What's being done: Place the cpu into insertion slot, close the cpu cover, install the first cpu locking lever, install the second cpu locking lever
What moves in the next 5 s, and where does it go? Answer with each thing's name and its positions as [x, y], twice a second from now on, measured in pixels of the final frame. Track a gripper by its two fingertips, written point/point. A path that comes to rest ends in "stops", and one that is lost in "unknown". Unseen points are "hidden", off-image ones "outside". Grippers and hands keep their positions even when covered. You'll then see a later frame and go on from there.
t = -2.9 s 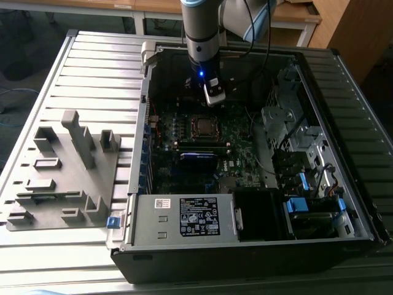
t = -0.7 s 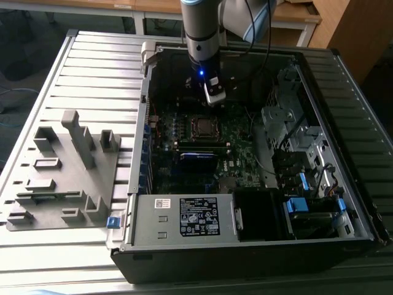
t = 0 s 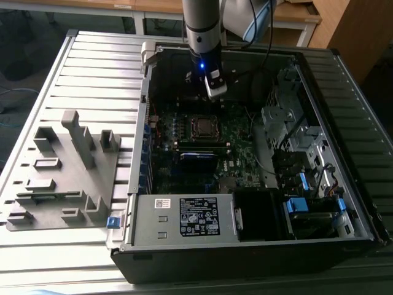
gripper: [202, 113]/[202, 113] [202, 112]/[202, 112] [202, 112]/[202, 112] [201, 115]/[201, 115] [200, 117]/[200, 117] [198, 117]/[198, 117] [196, 118]/[195, 118] stops

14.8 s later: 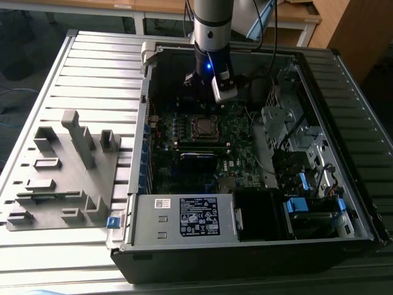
gripper: [199, 118]/[199, 118] [199, 118]/[199, 118] [199, 119]/[199, 119] [200, 121]/[199, 121] [200, 124]/[200, 124] [200, 127]/[200, 127] [200, 128]/[200, 128] [197, 129]/[197, 129] stops

